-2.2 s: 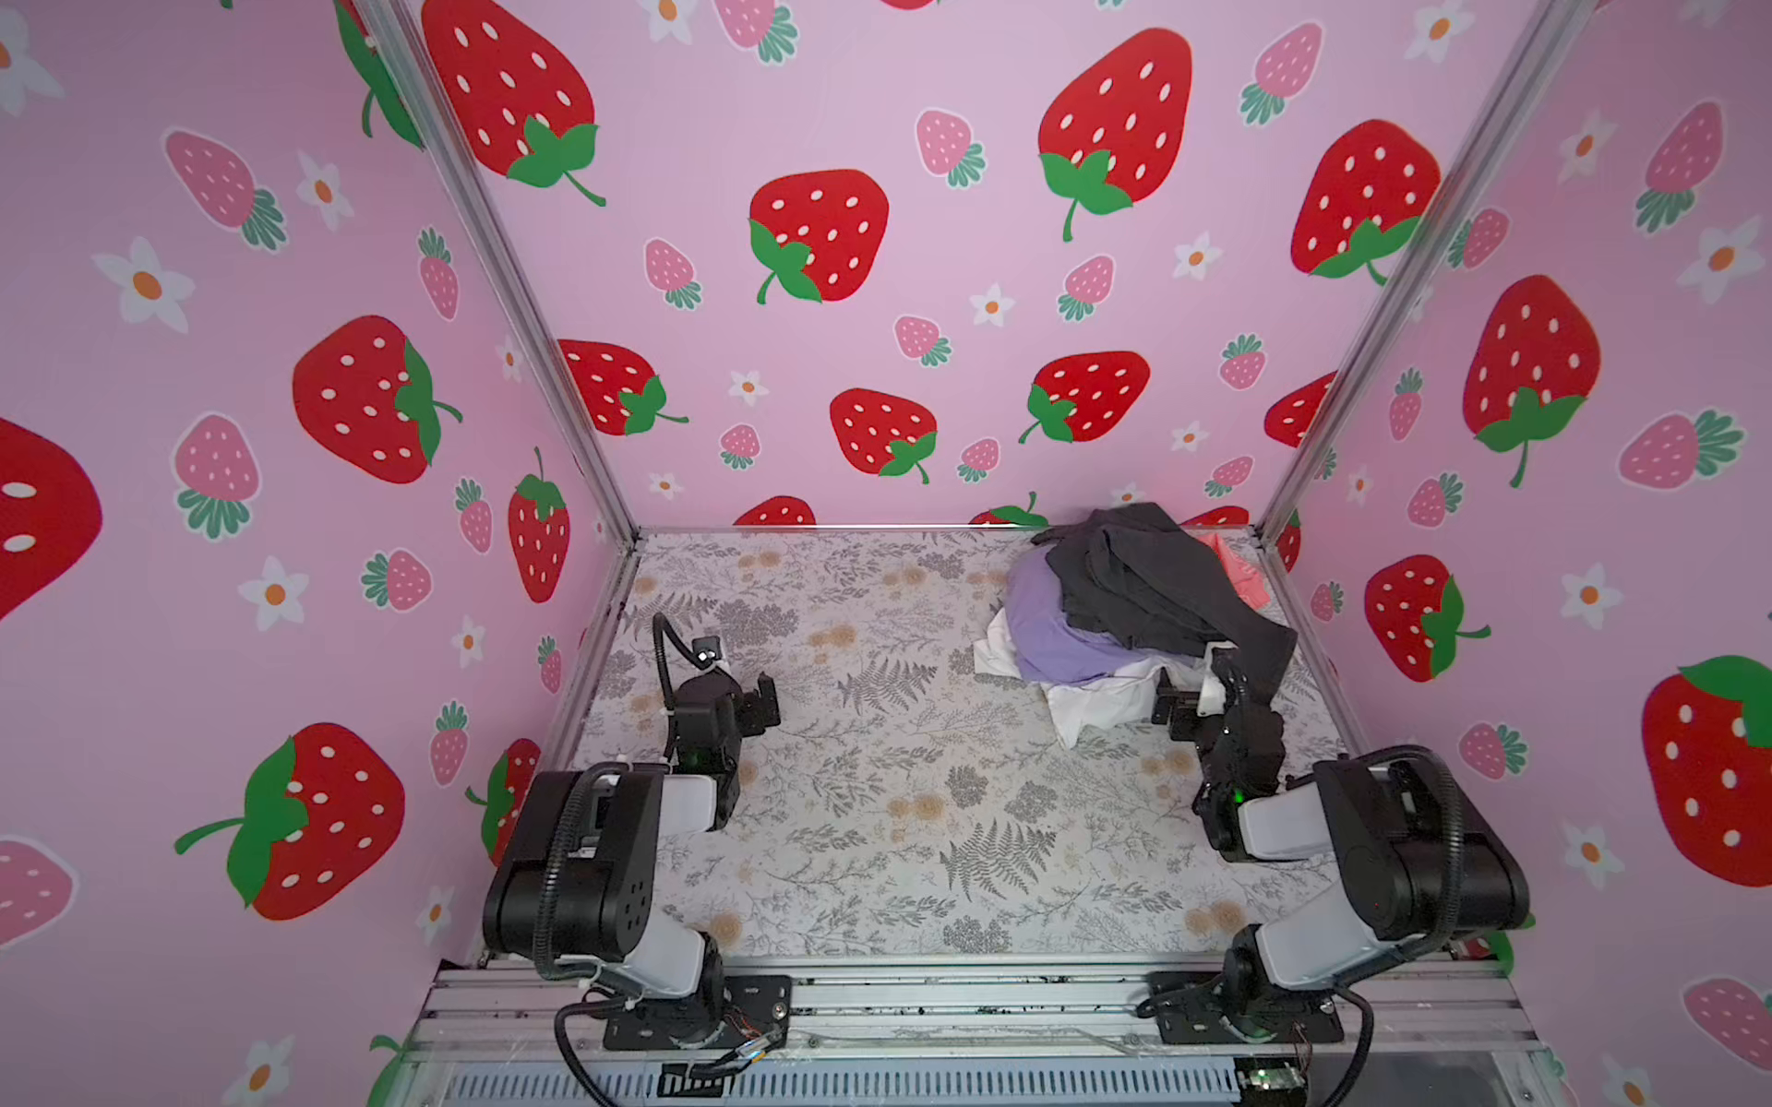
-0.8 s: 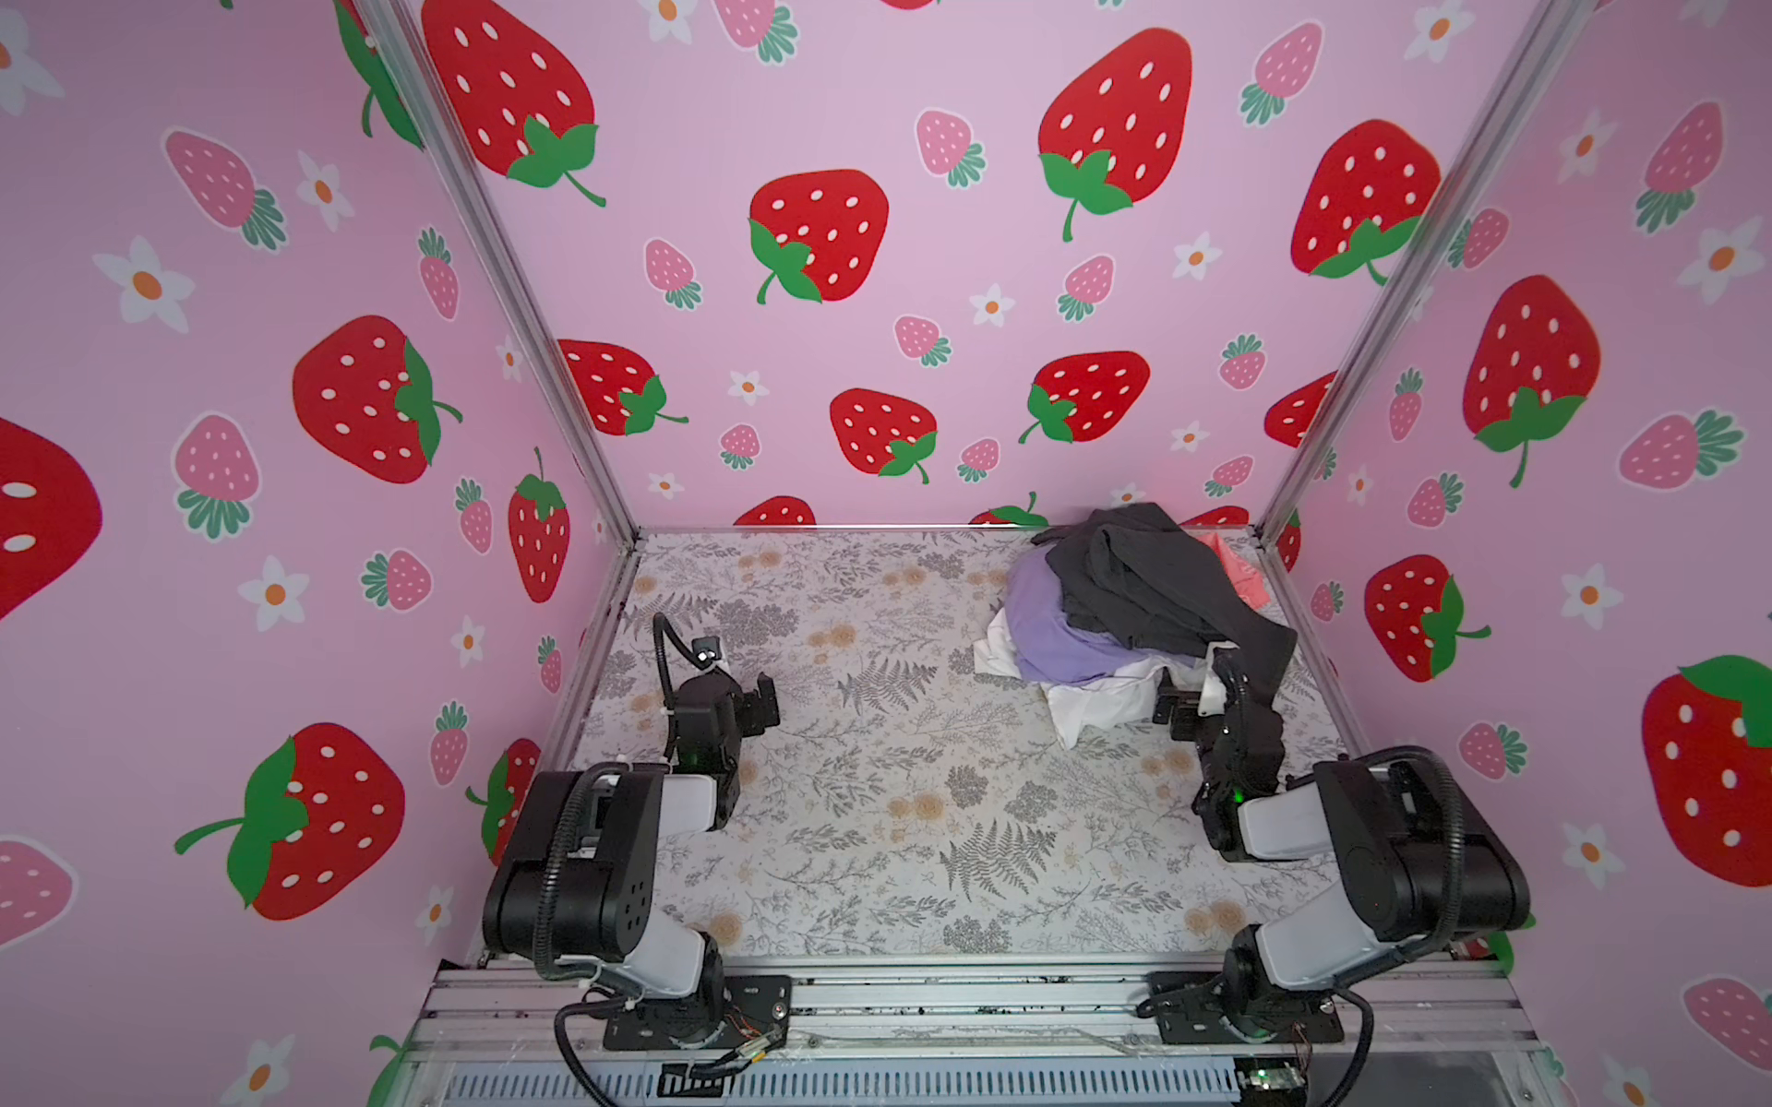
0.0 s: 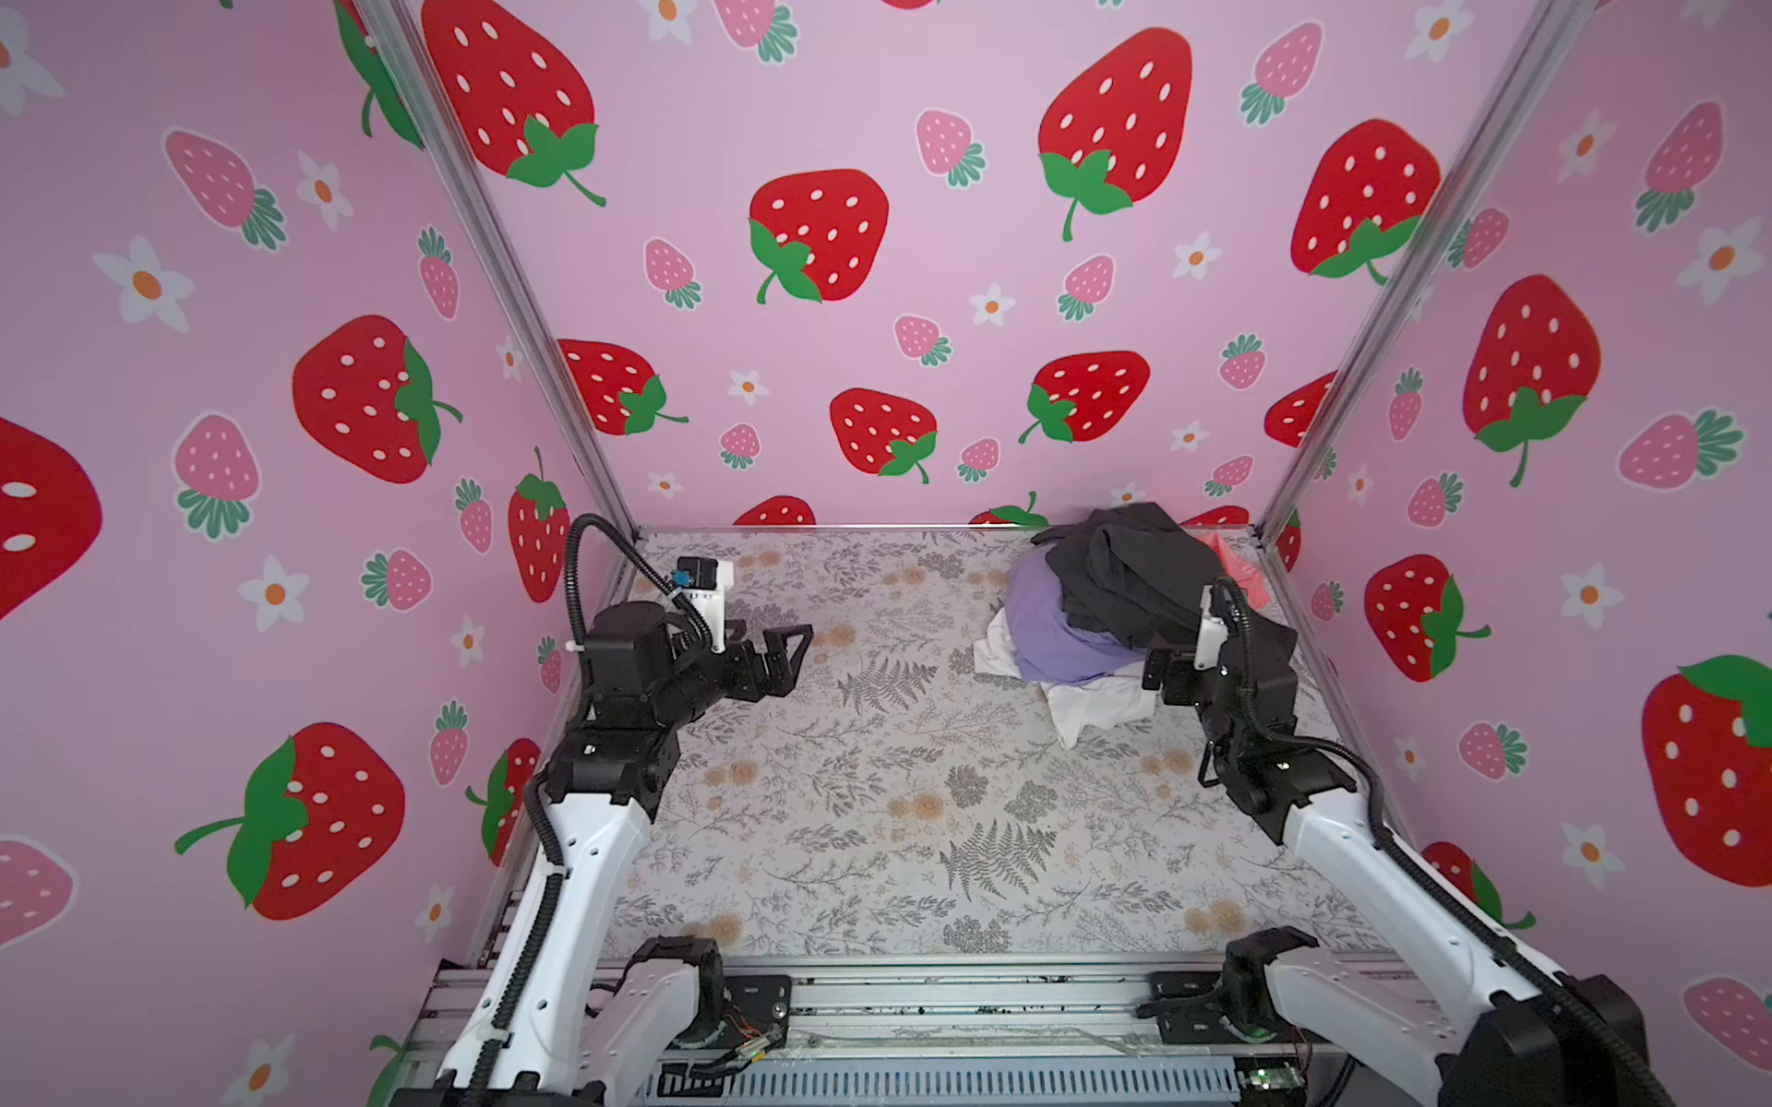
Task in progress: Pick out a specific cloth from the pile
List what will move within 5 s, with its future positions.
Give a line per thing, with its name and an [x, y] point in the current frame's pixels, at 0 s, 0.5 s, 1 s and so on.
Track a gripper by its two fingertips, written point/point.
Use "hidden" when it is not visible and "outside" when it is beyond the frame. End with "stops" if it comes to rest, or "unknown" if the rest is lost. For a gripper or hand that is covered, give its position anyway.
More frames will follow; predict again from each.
left gripper: [767, 623]/[814, 631] [819, 643]/[847, 654] [838, 650]/[860, 660] stops
right gripper: [1152, 642]/[1207, 639] [1063, 646]/[1101, 629] [1020, 652]/[1052, 630] [1013, 658]/[1040, 638] [1021, 658]/[1035, 647] [1034, 645]/[1042, 639] [1043, 627]/[1052, 621] [1049, 605]/[1058, 600] [1052, 589]/[1060, 584] [1051, 580]/[1059, 574] [1047, 573]/[1055, 568]

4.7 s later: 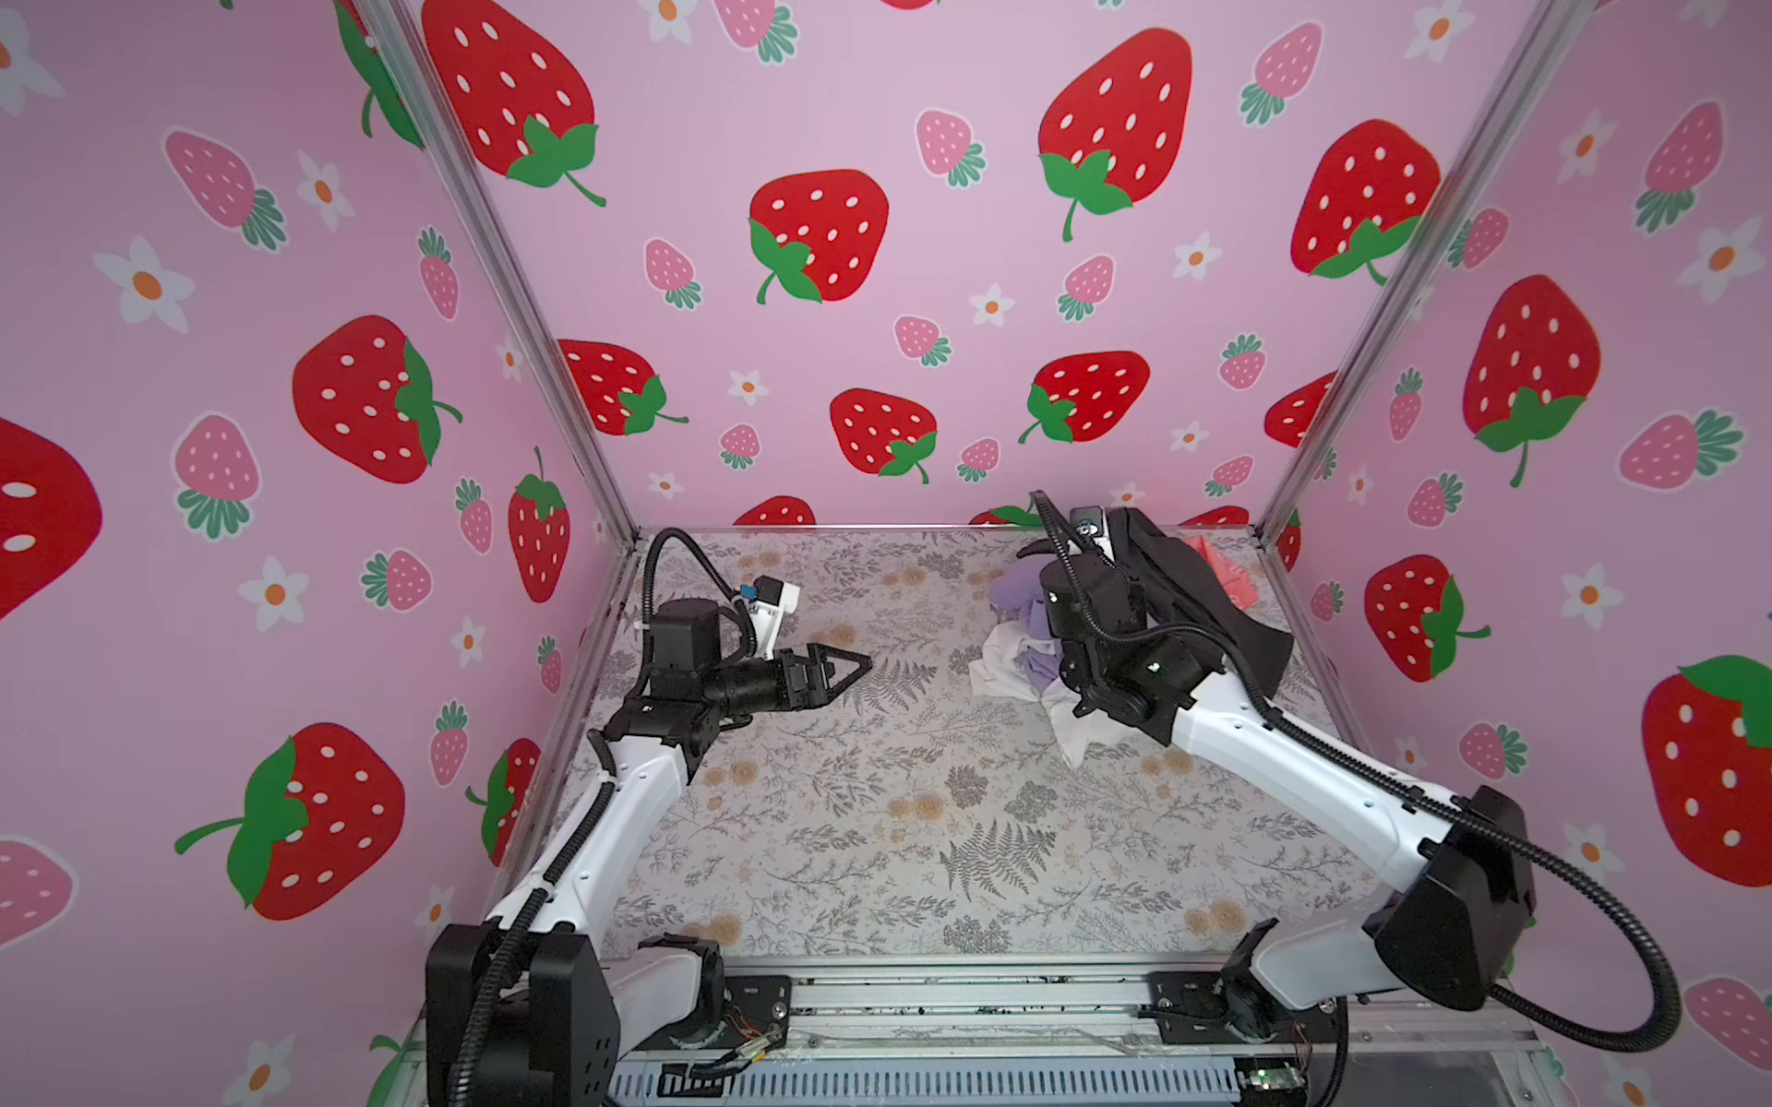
purple cloth: [1060, 612] [1059, 611] [1058, 608] [1059, 604] [1061, 599] [1064, 593] [1066, 587] [1055, 586] [1043, 584] [1002, 578] [934, 586]
right gripper: [1049, 576]/[1058, 570] [1046, 571]/[1054, 565] [1043, 565]/[1051, 560] [1046, 554]/[1054, 549] [1058, 531]/[1066, 526] [1065, 507]/[1074, 501] [1071, 483]/[1079, 478] [1078, 449]/[1086, 443] [1084, 414]/[1092, 408] [1031, 401]/[1040, 395] [929, 414]/[937, 409]

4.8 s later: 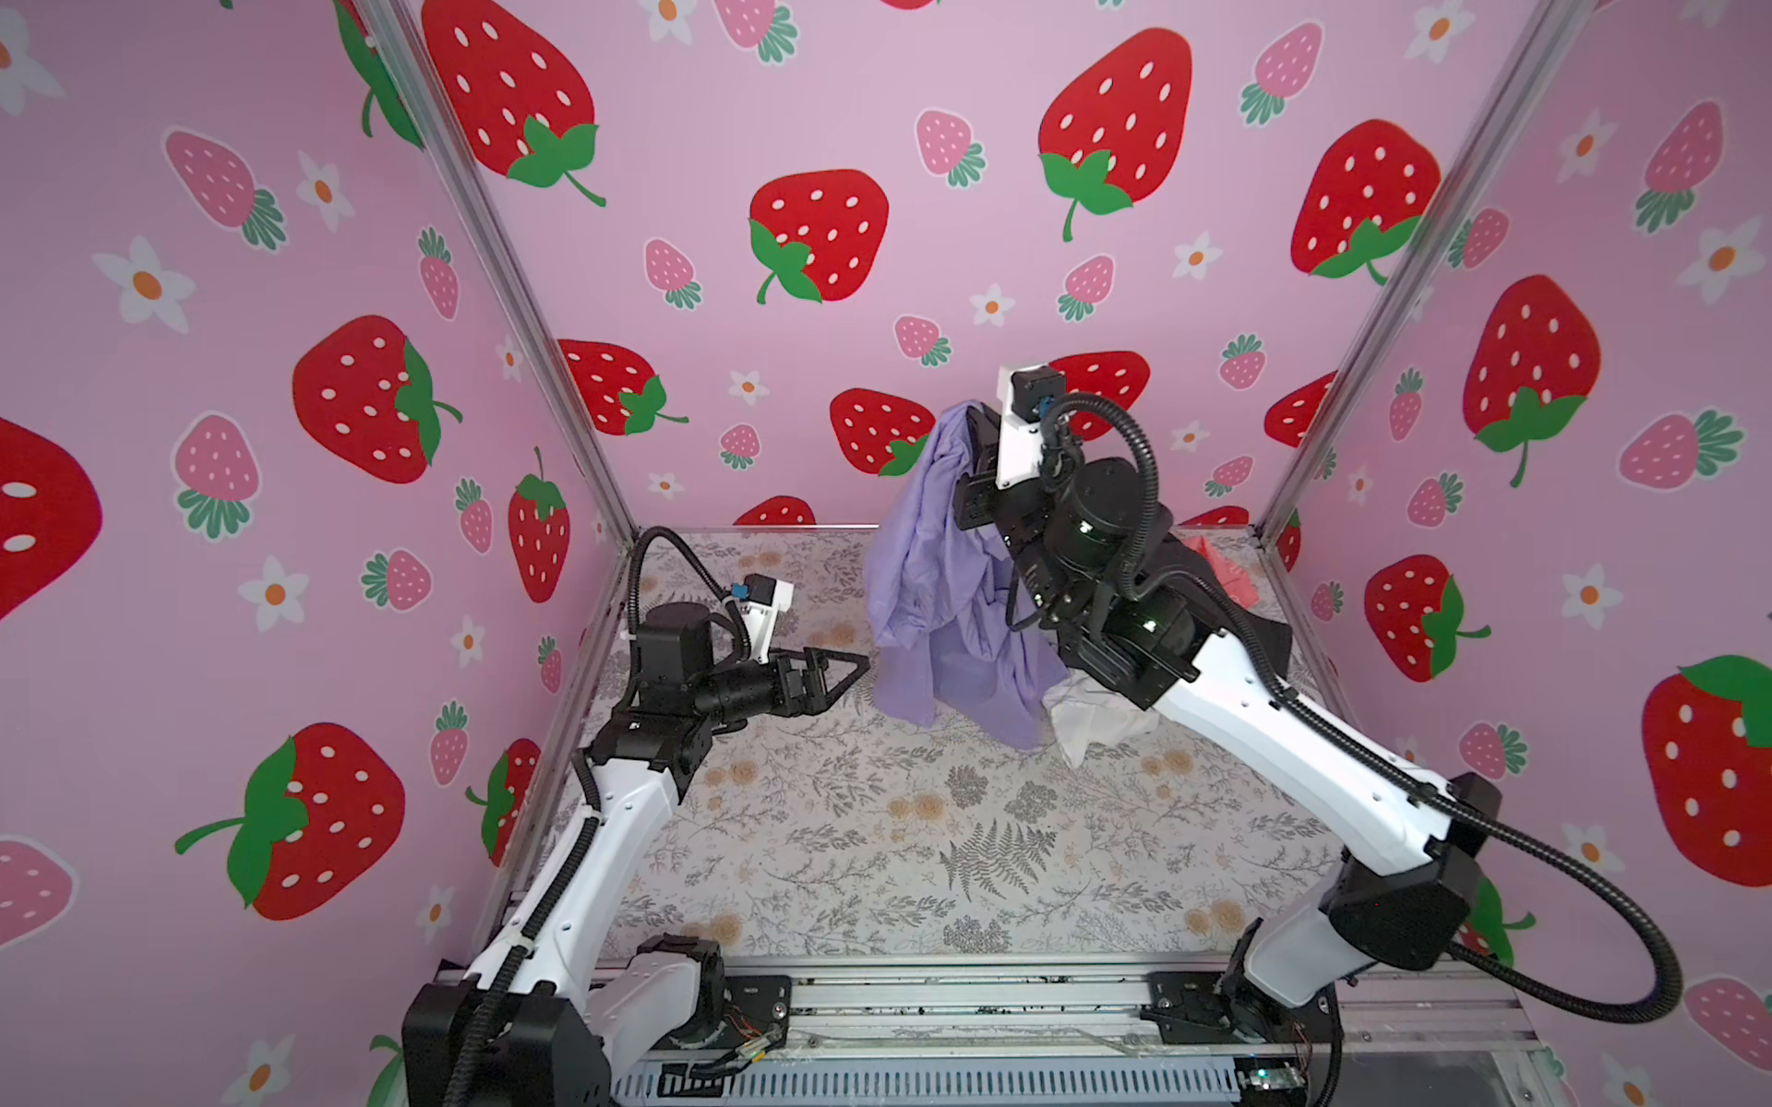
purple cloth: [961, 587] [893, 585] [852, 605] [853, 645] [861, 666] [866, 683] [860, 695] [848, 701] [823, 705] [793, 691] [774, 674]
right gripper: [969, 410]/[977, 404] [869, 422]/[875, 416] [805, 463]/[811, 458] [828, 537]/[833, 531] [877, 588]/[883, 582] [893, 629]/[899, 624] [883, 657]/[889, 651] [861, 682]/[866, 677] [833, 693]/[839, 687] [807, 678]/[813, 673] [789, 662]/[795, 655]

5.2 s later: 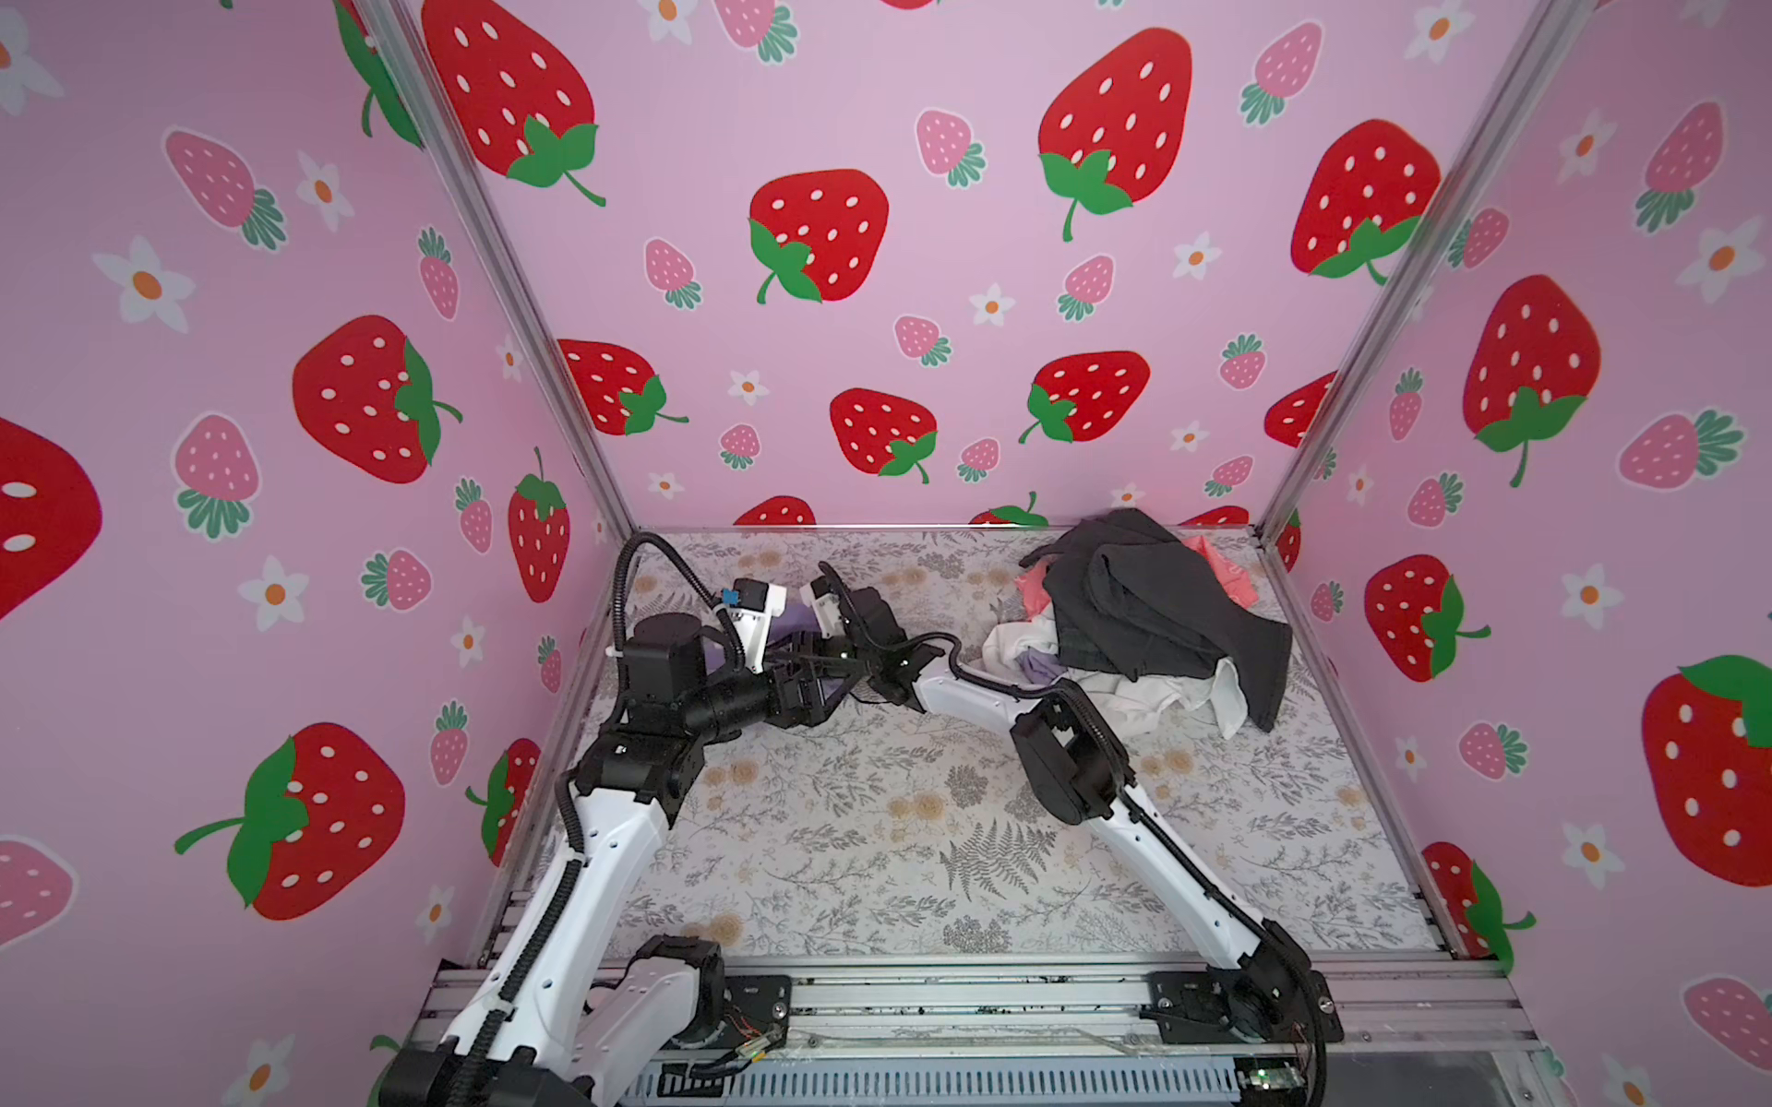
left gripper: [842, 659]/[864, 667] [842, 661]/[864, 669] [844, 661]/[866, 672] [849, 661]/[871, 673] [843, 666]/[872, 675] [797, 663]/[843, 669] [720, 690]/[779, 691] [693, 692]/[757, 687] [694, 683]/[756, 680] stops
right gripper: [784, 659]/[789, 650] [787, 661]/[795, 642] [806, 659]/[816, 637] [900, 648]/[918, 628] [1028, 636]/[1059, 619] [1130, 634]/[1181, 628] [1176, 656]/[1235, 655] [1182, 674]/[1243, 674] [1175, 675]/[1236, 675] stops

